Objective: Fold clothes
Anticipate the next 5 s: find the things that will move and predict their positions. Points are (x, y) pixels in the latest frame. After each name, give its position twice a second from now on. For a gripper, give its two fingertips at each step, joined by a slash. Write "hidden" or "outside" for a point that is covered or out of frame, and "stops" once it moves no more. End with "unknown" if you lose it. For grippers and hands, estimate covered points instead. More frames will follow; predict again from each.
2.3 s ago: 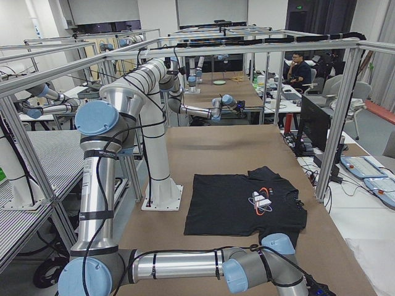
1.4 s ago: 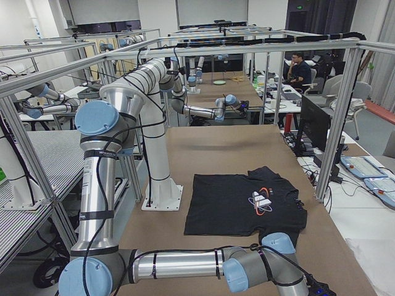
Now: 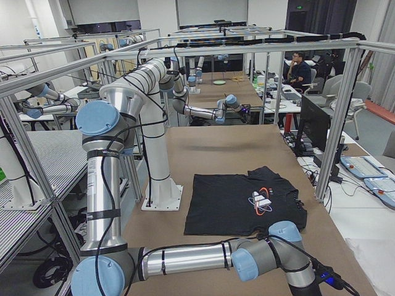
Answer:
left gripper: (245, 123)/(248, 122) (250, 135)/(252, 133) (258, 150)/(261, 149) (263, 158)/(266, 157) (265, 160)/(267, 158) stops
right gripper: outside (326, 295)/(333, 295) (317, 278)/(324, 277) (307, 264)/(314, 262) (301, 260)/(307, 258) (295, 255)/(301, 253) (293, 258)/(299, 256) (292, 260)/(297, 259) (291, 249)/(295, 248) (290, 235)/(293, 234) (286, 223)/(289, 222)

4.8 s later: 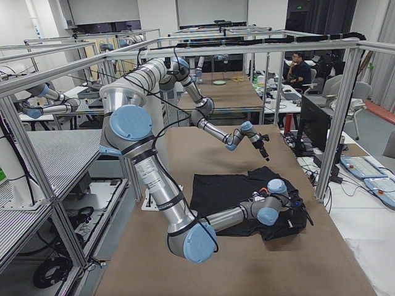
left gripper: (267, 161)/(269, 160) (267, 161)/(269, 160) (267, 161)/(270, 160) (267, 161)/(270, 160) (265, 163)/(268, 161) (262, 165)/(265, 164) (261, 168)/(264, 167) (260, 171)/(264, 170) (262, 171)/(264, 170) (266, 170)/(268, 169) (269, 171)/(271, 170)
right gripper: (290, 228)/(293, 227) (282, 217)/(284, 216) (273, 206)/(276, 205) (275, 208)/(278, 207) (278, 209)/(281, 207) (281, 207)/(284, 206) (282, 207)/(285, 206) stops

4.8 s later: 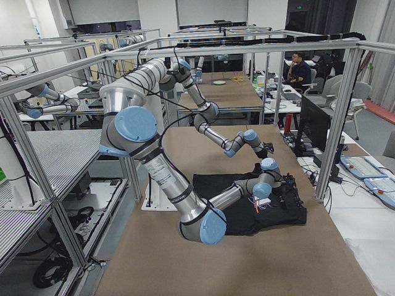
left gripper: (268, 169)/(270, 168) (269, 174)/(271, 173) (269, 178)/(271, 177) (269, 181)/(271, 181) (270, 182)/(272, 181) (271, 183)/(273, 182) stops

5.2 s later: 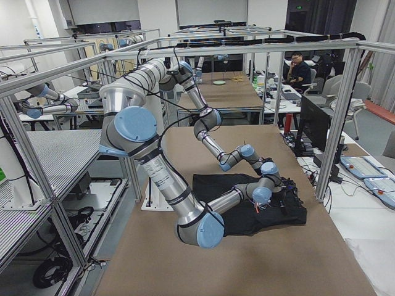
left gripper: (270, 185)/(275, 183) (260, 180)/(265, 178) (249, 174)/(254, 172) (234, 163)/(239, 162) (226, 156)/(232, 155) (215, 163)/(221, 163) (207, 169)/(211, 169) (202, 170)/(205, 170) (199, 171)/(202, 171) stops
right gripper: (283, 216)/(288, 214) (270, 213)/(275, 211) (257, 210)/(262, 209) (234, 210)/(239, 208) (222, 217)/(228, 216) (212, 236)/(217, 235) (201, 249)/(207, 249) (191, 246)/(196, 246) (185, 243)/(190, 243) (186, 239)/(190, 239) (186, 235)/(191, 235)

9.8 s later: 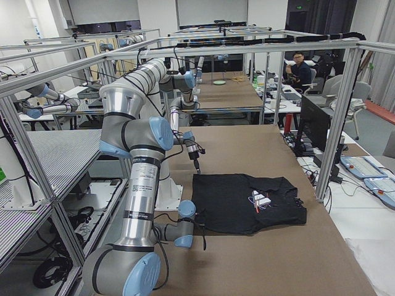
black printed T-shirt: (245, 204) (245, 204) (245, 204) (245, 204) (244, 203) (241, 201) (232, 201) (225, 202) (231, 202) (238, 202) (244, 203)
left gripper: (198, 174)/(200, 173) (197, 174)/(199, 173) (195, 174)/(197, 173) (194, 173)/(196, 173) (192, 171)/(194, 171) (191, 167)/(193, 167) (191, 160)/(193, 160) (192, 154)/(194, 154) (203, 153)/(205, 153) (215, 151)/(217, 151) (229, 154)/(231, 153)
right gripper: (186, 232)/(188, 232) (187, 232)/(189, 232) (187, 231)/(189, 231) (188, 231)/(189, 231) (189, 230)/(191, 230) (190, 227)/(192, 227) (190, 226)/(192, 226) (191, 225)/(193, 225) (208, 220)/(210, 220) (225, 215)/(226, 215) (248, 214)/(250, 214)

